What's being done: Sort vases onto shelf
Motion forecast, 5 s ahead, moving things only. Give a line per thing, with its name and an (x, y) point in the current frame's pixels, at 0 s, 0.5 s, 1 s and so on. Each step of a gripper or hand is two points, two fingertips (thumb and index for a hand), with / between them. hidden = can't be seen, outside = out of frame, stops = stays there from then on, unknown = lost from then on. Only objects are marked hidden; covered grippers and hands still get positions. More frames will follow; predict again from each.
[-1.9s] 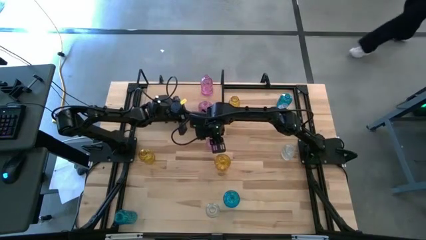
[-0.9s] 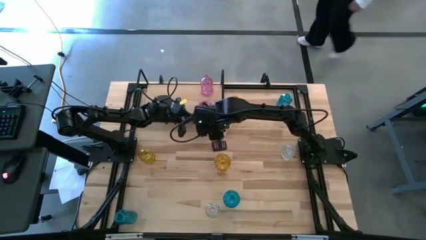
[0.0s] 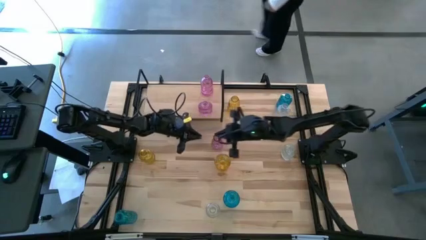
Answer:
pink glass vase: (217, 143) (217, 143) (217, 143) (217, 142) (216, 136) (207, 107) (202, 90) (206, 92) (206, 93) stops
robot's left gripper: (202, 137)/(201, 138) (211, 135)/(212, 143) (218, 134)/(219, 143) (220, 135)/(220, 141) (218, 129)/(219, 135) (198, 90)/(201, 95) (204, 83)/(206, 88) (206, 84)/(209, 89) (207, 87)/(209, 92) stops

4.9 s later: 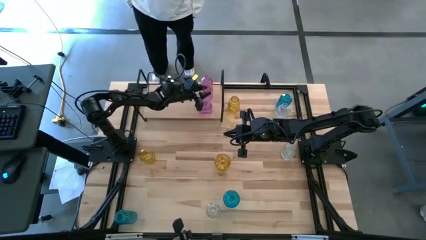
robot's left gripper: (207, 88)/(210, 92) (209, 90)/(211, 94) (208, 89)/(211, 94) (208, 89)/(211, 94) (206, 89)/(209, 95) (204, 89)/(208, 95) (200, 85)/(204, 92) (199, 91)/(201, 96) (196, 95)/(197, 96) (199, 97)/(199, 97) (200, 97)/(200, 97)

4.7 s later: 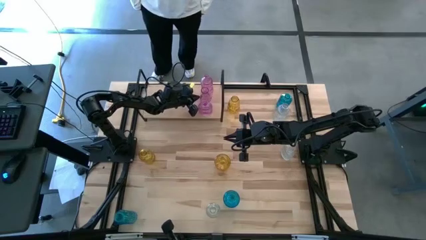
hand on the left: outside outside outside outside outside (139, 44)/(137, 47) (168, 58)/(166, 62) (177, 23)/(174, 27) (136, 33)/(134, 35) (115, 41)/(113, 43) (110, 43)/(108, 46)
hand on the right: outside outside outside outside outside (194, 9)/(198, 14) outside outside outside outside (172, 10)/(176, 11)
robot's left gripper: (199, 97)/(199, 97) (199, 96)/(199, 96) (196, 100)/(196, 100) (195, 120)/(195, 120) (201, 136)/(201, 136) stops
robot's right gripper: (224, 139)/(224, 139) (224, 139)/(224, 139) (226, 137)/(226, 137) (226, 140)/(226, 140) (228, 140)/(228, 140) (249, 145)/(249, 145) (278, 150)/(281, 146) (287, 153)/(291, 149) (287, 156)/(291, 151) (281, 153)/(282, 151) (258, 145)/(258, 145)

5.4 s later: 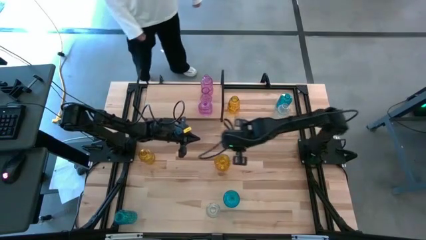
hand on the left: (145, 37)/(142, 41) (133, 43)/(130, 46) (125, 49)/(123, 52) (145, 33)/(142, 36) outside outside outside outside outside outside outside
hand on the right: (193, 6)/(196, 7) (189, 16)/(193, 18) (175, 11)/(178, 13) outside outside outside outside outside outside outside outside
robot's left gripper: (200, 139)/(200, 139) (192, 140)/(192, 140) (191, 140)/(191, 140) (191, 140)/(191, 140) (191, 140)/(191, 140) (191, 140)/(191, 140) (191, 141)/(191, 141) (200, 141)/(200, 143) (202, 133)/(202, 134) (200, 130)/(200, 130) (198, 130)/(198, 130)
robot's right gripper: (232, 145)/(232, 144) (216, 144)/(216, 144) (215, 143)/(215, 142) (213, 145)/(212, 140) (209, 143)/(208, 138) (208, 138)/(208, 138) (211, 137)/(211, 137) (232, 132)/(232, 132) (273, 114)/(277, 111) (282, 106)/(292, 104) (278, 109)/(284, 107)

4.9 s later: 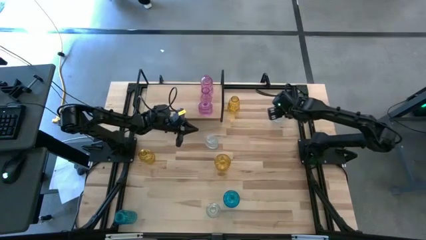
clear glass vase: (281, 113) (281, 113) (271, 119) (250, 127) (217, 143) (202, 152) (200, 153) (198, 155) stops
robot's left gripper: (198, 130)/(198, 130) (198, 130)/(198, 130) (198, 133)/(198, 133) (199, 138)/(199, 139) (189, 132)/(189, 132) (185, 127)/(185, 127) (185, 128)/(185, 128) (185, 130)/(185, 130) (185, 130)/(185, 130) (185, 131)/(185, 131) (186, 142)/(186, 146)
robot's right gripper: (277, 109)/(285, 107) (277, 106)/(280, 105) (266, 116)/(269, 114) (249, 124)/(251, 122) (216, 140)/(217, 137) (193, 153)/(193, 150) (193, 154)/(194, 151) (193, 157)/(194, 149) (192, 154)/(192, 146) (189, 149)/(189, 149) (216, 129)/(216, 129)

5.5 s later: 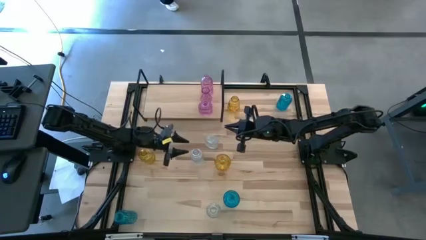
clear glass vase: (197, 157) (197, 157) (197, 157) (197, 156) (198, 154) (196, 145) (188, 121) (186, 103) (189, 95) (190, 91) (190, 89)
robot's left gripper: (189, 143)/(189, 152) (194, 146)/(194, 155) (197, 148)/(197, 157) (198, 146)/(198, 155) (198, 147)/(198, 152) (196, 137)/(196, 141) (184, 108)/(186, 112) (182, 90)/(185, 93) (186, 83)/(189, 86) (189, 81)/(192, 83) (189, 80)/(192, 82)

